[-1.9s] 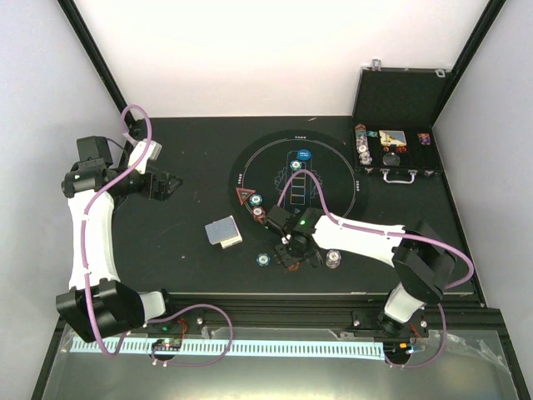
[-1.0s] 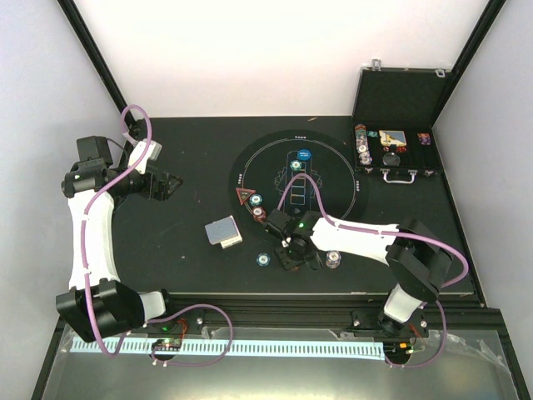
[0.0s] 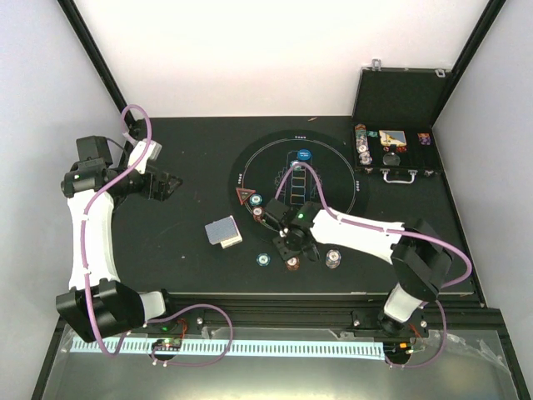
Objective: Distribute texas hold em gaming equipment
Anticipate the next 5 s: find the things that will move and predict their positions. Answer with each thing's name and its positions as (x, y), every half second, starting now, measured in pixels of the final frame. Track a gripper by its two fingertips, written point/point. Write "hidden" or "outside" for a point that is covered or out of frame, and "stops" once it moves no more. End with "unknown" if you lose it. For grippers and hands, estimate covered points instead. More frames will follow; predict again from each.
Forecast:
red poker chip: (291, 252) (299, 187) (310, 170) stops
right gripper: (284, 256)/(297, 251) (292, 188)/(305, 186) (303, 169)/(317, 169) (304, 164)/(321, 164) (298, 190)/(316, 188) (289, 236)/(307, 232) (284, 266)/(301, 261) stops

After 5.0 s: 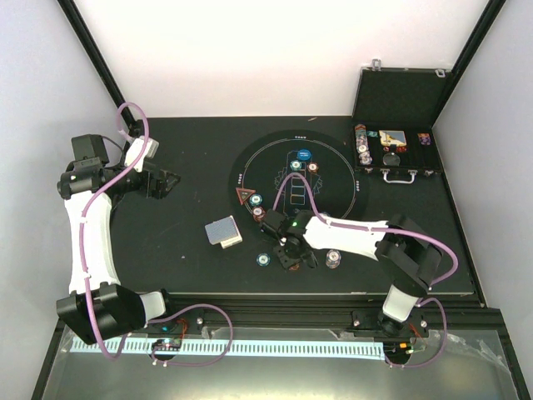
red poker chip: (291, 261) (314, 228) stops
purple and white poker chip: (333, 257) (333, 257) (333, 257) (333, 257) (333, 257) (333, 257) (333, 257) (333, 257) (333, 257) (331, 248) (301, 212)
right gripper: (285, 264)/(298, 259) (307, 229)/(321, 226) (305, 226)/(318, 223) (303, 226)/(320, 223) (305, 219)/(324, 216) (321, 243)/(341, 242) (324, 253)/(342, 251) (325, 256)/(341, 256) (326, 258)/(340, 257) (324, 249)/(338, 248) (294, 212)/(308, 210)

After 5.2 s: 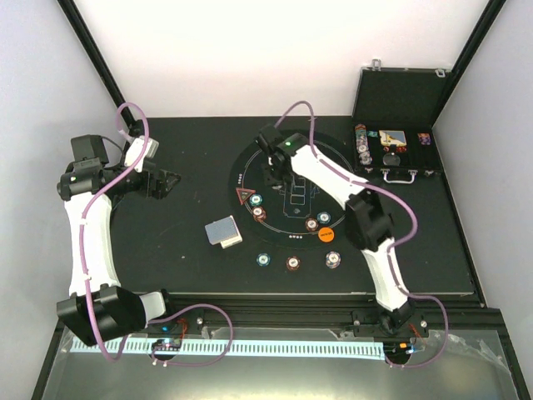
purple and white poker chip: (277, 184) (268, 188) stops
purple and white poker chip: (333, 259) (333, 259) (333, 259) (333, 259) (333, 259) (333, 259) (333, 259) (333, 259) (332, 254) (327, 205) (326, 173)
right gripper: (269, 184)/(283, 182) (261, 188)/(276, 186) (259, 189)/(276, 186) (284, 193)/(302, 190) (314, 239)/(334, 237) (322, 256)/(341, 254) (324, 260)/(340, 258) (325, 261)/(339, 259) (324, 256)/(338, 254) (320, 205)/(334, 204) (319, 173)/(332, 173)

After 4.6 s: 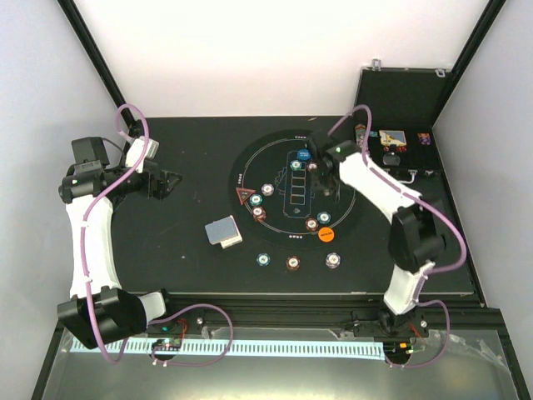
purple and white poker chip: (326, 190) (325, 168) (326, 158) stops
right gripper: (319, 190)/(333, 189) (318, 167)/(332, 167) (319, 158)/(334, 158) (320, 155)/(337, 155) (319, 180)/(338, 180) (321, 249)/(340, 247) (321, 261)/(341, 260) (324, 262)/(340, 262) (326, 263)/(340, 262) stops

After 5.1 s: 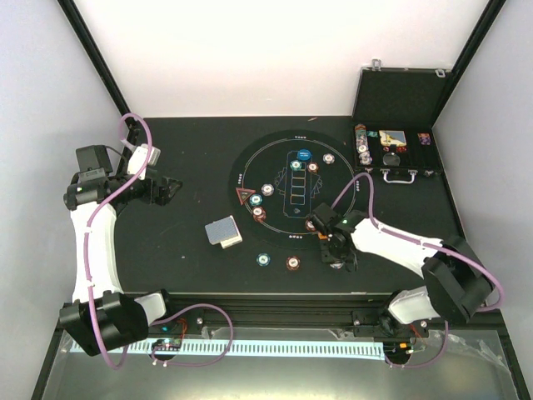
purple and white poker chip: (336, 258) (337, 220) (341, 211) stops
left gripper: (182, 182)/(169, 201) (183, 185)/(170, 203) (185, 196)/(169, 213) (194, 219)/(176, 231) (206, 234)/(186, 245) (212, 239)/(193, 249) (216, 241)/(198, 251) (218, 240)/(200, 252) (220, 238)/(203, 251) (222, 237)/(205, 250) (224, 234)/(207, 249)
right gripper: (328, 259)/(342, 258) (330, 220)/(344, 219) (333, 211)/(347, 210) (329, 205)/(349, 204) (297, 236)/(301, 219) (287, 243)/(286, 223) stops

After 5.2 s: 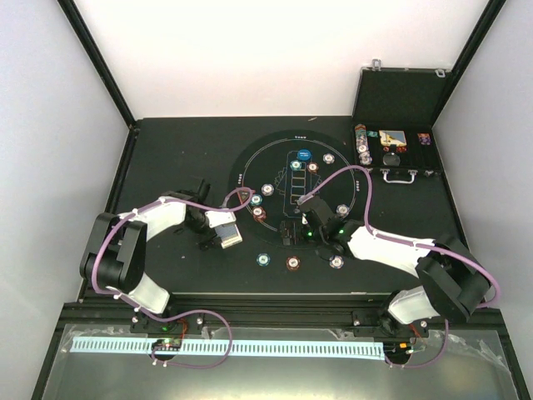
blue-backed card deck: (223, 232) (225, 232) (226, 233) (227, 233) (228, 233) (230, 234) (232, 236) (233, 238) stops
left gripper: (224, 233)/(208, 248) (224, 231)/(211, 245) (224, 230)/(213, 243) (225, 230)/(214, 244) (226, 230)/(215, 244) (229, 232)/(219, 247) (231, 234)/(223, 249) (232, 236)/(224, 251) (232, 238)/(225, 254) stops
right gripper: (282, 243)/(281, 223) (282, 243)/(281, 223) (280, 243)/(278, 223) (274, 240)/(269, 223) (267, 238)/(261, 224) (256, 239)/(252, 227) (245, 240)/(244, 231) (244, 241)/(243, 233) (243, 241)/(242, 234) stops

